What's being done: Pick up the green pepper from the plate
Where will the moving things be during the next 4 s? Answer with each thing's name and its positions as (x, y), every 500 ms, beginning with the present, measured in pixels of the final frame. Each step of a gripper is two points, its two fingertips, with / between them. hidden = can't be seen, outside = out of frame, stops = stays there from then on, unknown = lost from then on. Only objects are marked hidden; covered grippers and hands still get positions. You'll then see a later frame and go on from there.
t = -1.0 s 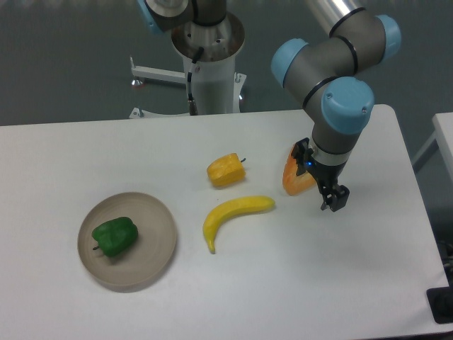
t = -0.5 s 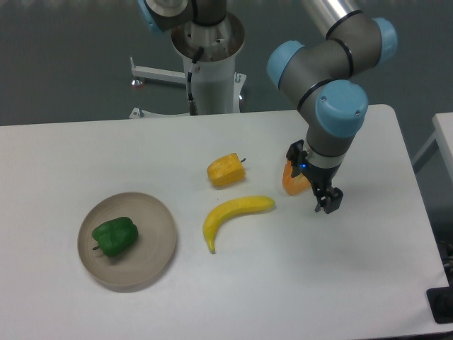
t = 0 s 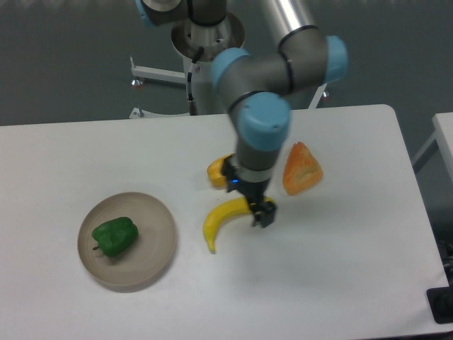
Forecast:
green bell pepper: (115, 237) (115, 237) (115, 237) (115, 237) (117, 235) (129, 228) (197, 206) (262, 192) (295, 185)
gripper: (255, 223)/(230, 192) (169, 231)/(148, 200) (127, 241)/(106, 212) (122, 248)/(101, 219) (122, 249)/(102, 220) (113, 232)/(112, 232) (194, 212)/(194, 211) (266, 189)/(265, 188) (301, 187)/(299, 185)

